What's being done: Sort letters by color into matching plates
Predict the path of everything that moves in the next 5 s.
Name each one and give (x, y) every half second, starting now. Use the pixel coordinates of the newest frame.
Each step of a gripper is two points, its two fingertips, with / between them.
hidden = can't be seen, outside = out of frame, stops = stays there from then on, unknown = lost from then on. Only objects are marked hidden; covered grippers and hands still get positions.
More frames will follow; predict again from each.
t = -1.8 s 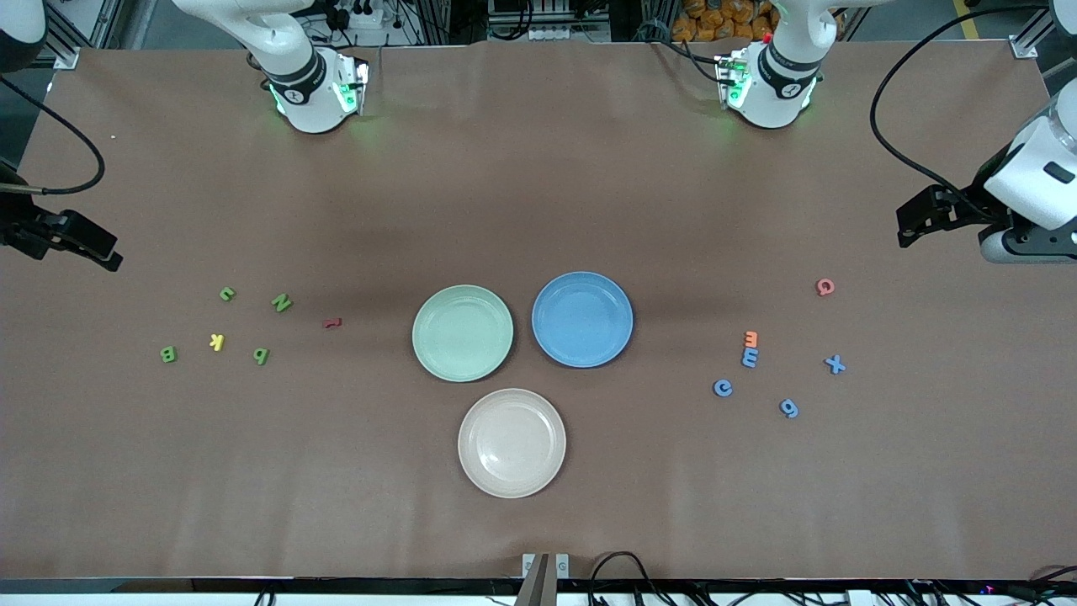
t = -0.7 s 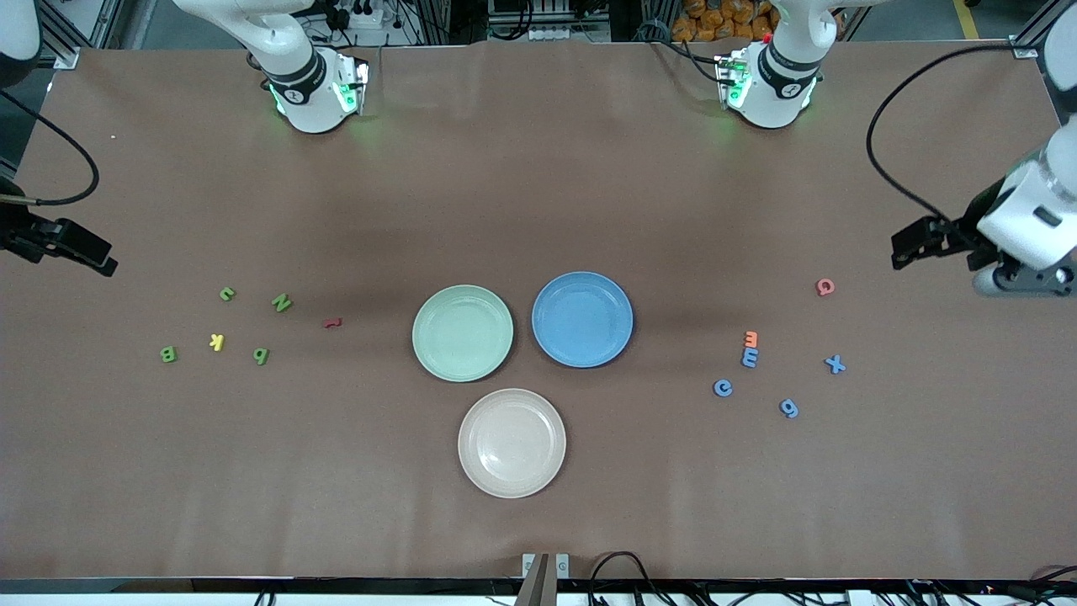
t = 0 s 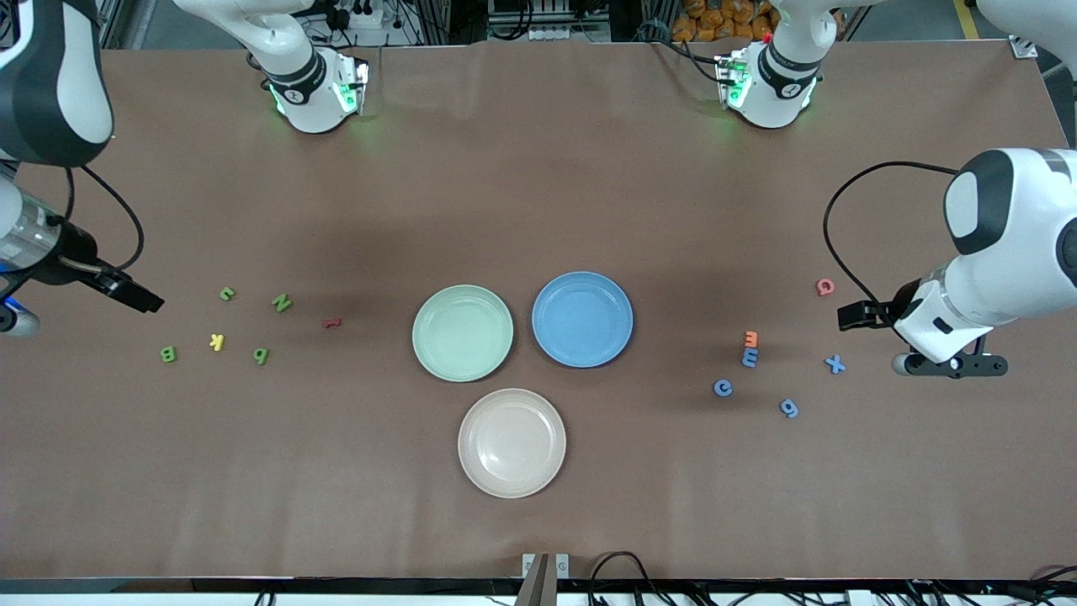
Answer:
robot's left gripper: (843, 326)/(898, 326) (856, 333)/(904, 325) (865, 336)/(910, 315) (871, 352)/(907, 327) (851, 369)/(881, 342) (830, 372)/(859, 346) (817, 374)/(845, 349) (817, 377)/(846, 351) (822, 375)/(844, 355) (829, 372)/(839, 363) (825, 374)/(835, 366)
robot's right gripper: (111, 276)/(157, 304) (170, 295)/(193, 335) (209, 311)/(210, 358) (247, 303)/(247, 348) (262, 289)/(264, 331) (268, 285)/(273, 325) (270, 285)/(277, 323) (274, 284)/(281, 323) (278, 286)/(286, 321) (281, 290)/(288, 321) (281, 294)/(288, 320)

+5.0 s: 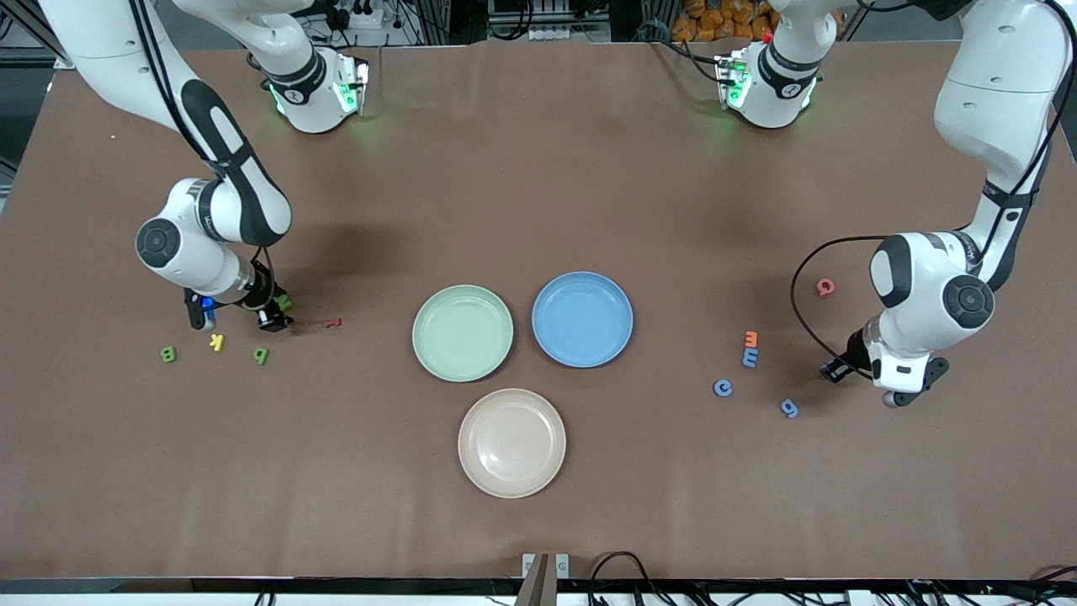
blue letter X: (831, 367) hidden hidden hidden hidden hidden (604, 337) stops
robot's left gripper: (825, 375)/(835, 367) (799, 389)/(811, 381) (718, 366)/(732, 362) (629, 336)/(643, 331) (598, 319)/(612, 315) (592, 324)/(615, 317) (591, 329)/(635, 317) (631, 351)/(677, 341) (680, 371)/(726, 361) (724, 383)/(769, 371) (787, 393)/(832, 380)
robot's right gripper: (281, 295)/(288, 320) (282, 297)/(288, 320) (282, 297)/(288, 319) (280, 298)/(286, 318) (280, 300)/(284, 313) (278, 301)/(285, 312) (272, 315)/(281, 326) (273, 325)/(287, 332) (290, 333)/(306, 336) (335, 332)/(352, 332) (401, 327)/(418, 324)

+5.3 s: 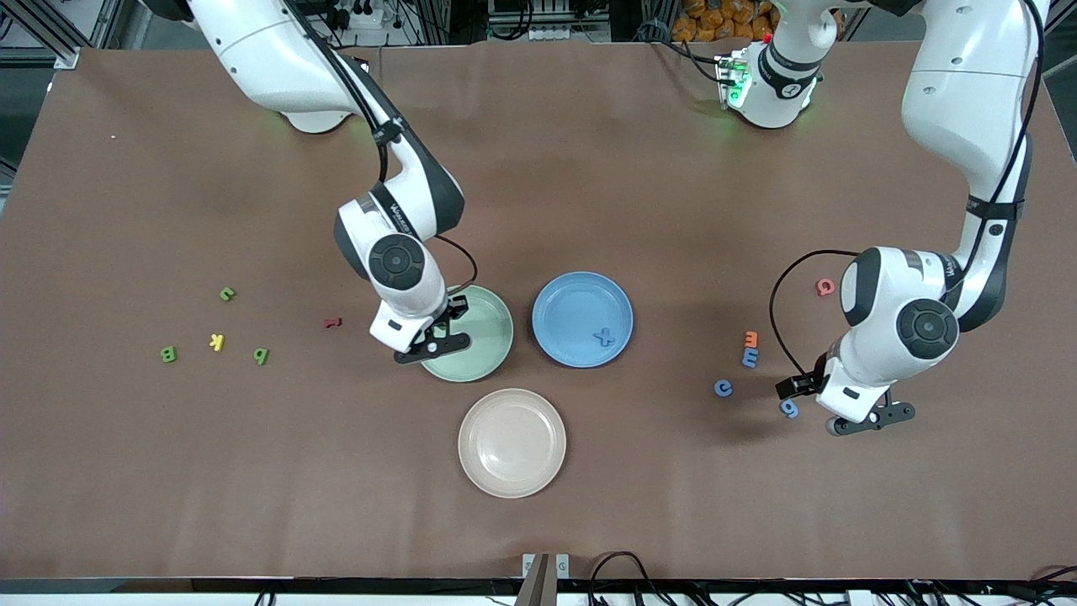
robot's left gripper: (785, 396)/(830, 384) (775, 400)/(812, 377) (778, 408)/(813, 382) (777, 412)/(812, 386) (781, 414)/(816, 388) (783, 415)/(817, 388) (784, 416)/(817, 388) (784, 416)/(818, 388) (798, 421)/(831, 392) (791, 421)/(818, 388) (785, 418)/(812, 385)
robot's right gripper: (429, 325)/(445, 321) (435, 325)/(469, 318) (411, 336)/(457, 329) (360, 359)/(408, 356) (305, 374)/(354, 375) (263, 378)/(312, 382) (232, 378)/(280, 387) (204, 377)/(252, 388) (183, 369)/(227, 385) (209, 365)/(251, 377) (225, 365)/(266, 373)

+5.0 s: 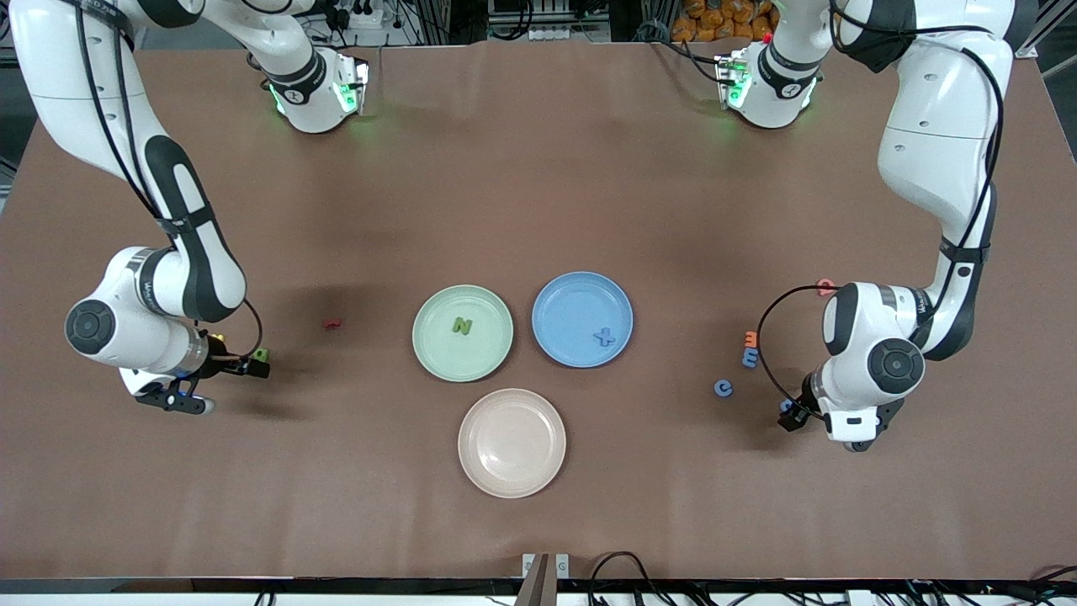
blue letter G: (788, 407) (788, 407) (789, 406) (791, 406) hidden hidden hidden hidden (587, 352) stops
robot's left gripper: (785, 418)/(812, 385) (782, 417)/(809, 384) (787, 412)/(798, 398) (790, 411)/(798, 401) (754, 414)/(763, 405) (666, 391)/(676, 382) (607, 357)/(617, 349) (576, 337)/(603, 322) (603, 346)/(646, 332) (657, 365)/(704, 357) (710, 384)/(756, 371)
robot's right gripper: (225, 364)/(265, 372) (233, 359)/(272, 368) (238, 344)/(276, 354) (239, 342)/(277, 352) (240, 344)/(276, 353) (246, 348)/(274, 355) (250, 350)/(271, 356) (251, 352)/(269, 356) stops

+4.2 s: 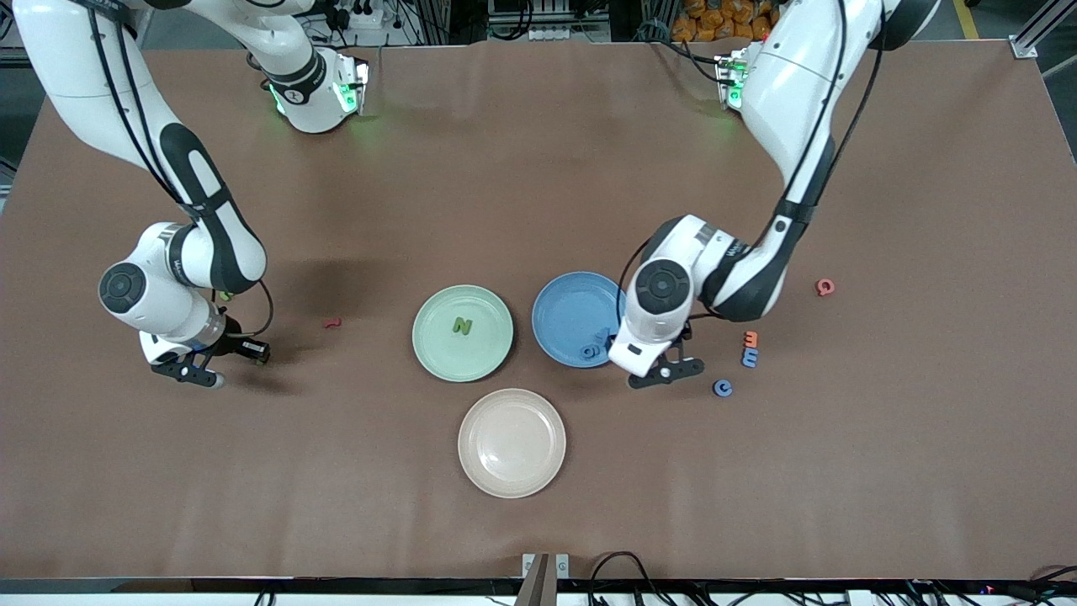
green letter P: (258, 355) hidden hidden hidden hidden hidden hidden (473, 332) stops
robot's left gripper: (620, 352)/(665, 341) (684, 374)/(732, 367) (726, 392)/(770, 376) (712, 394)/(751, 373) (706, 399)/(741, 377) (698, 401)/(733, 379) (700, 398)/(735, 377) (702, 398)/(737, 377) (718, 390)/(732, 382) (717, 389)/(731, 381) (676, 376)/(690, 368)
robot's right gripper: (253, 354)/(265, 357) (253, 355)/(264, 358) (248, 359)/(260, 362) (265, 366)/(276, 371) (307, 365)/(317, 370) (368, 352)/(379, 358) (419, 342)/(430, 347) (459, 323)/(472, 329) (445, 322)/(480, 339) (400, 342)/(439, 359) (338, 353)/(380, 368)

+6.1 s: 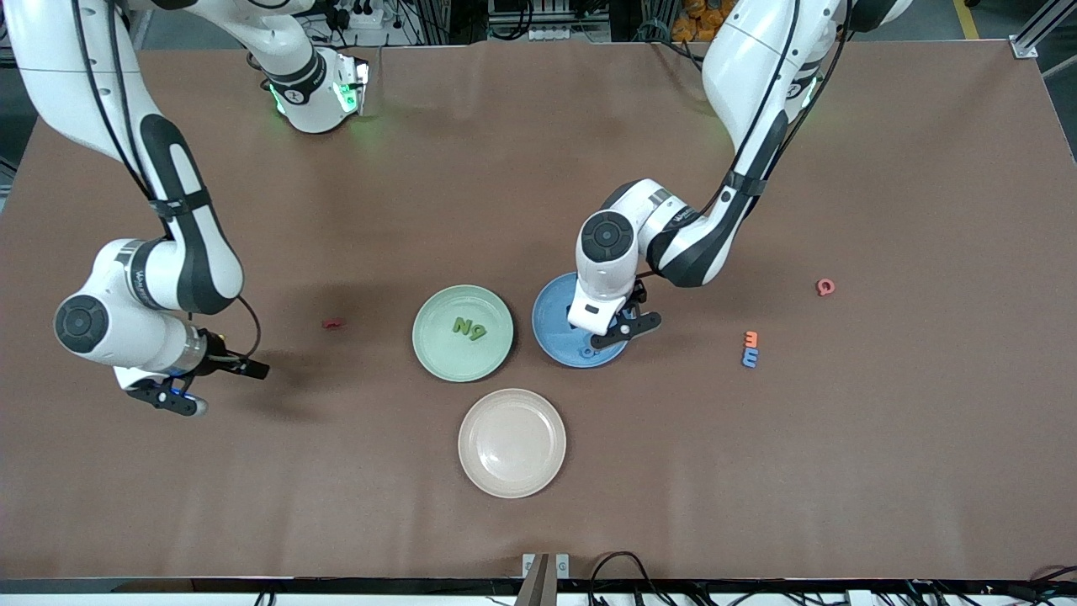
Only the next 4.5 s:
robot's left gripper: (584, 324)/(622, 309) (619, 344)/(663, 333) (679, 357)/(726, 352) (716, 354)/(763, 357) (739, 353)/(785, 362) (729, 355)/(773, 367) (731, 355)/(775, 367) (731, 355)/(774, 367) (736, 363)/(753, 365) (734, 364)/(747, 365)
robot's right gripper: (225, 357)/(265, 371) (201, 335)/(238, 352) (197, 305)/(232, 322) (201, 290)/(233, 308) (204, 284)/(236, 301) (209, 283)/(238, 298) (216, 286)/(238, 297) stops

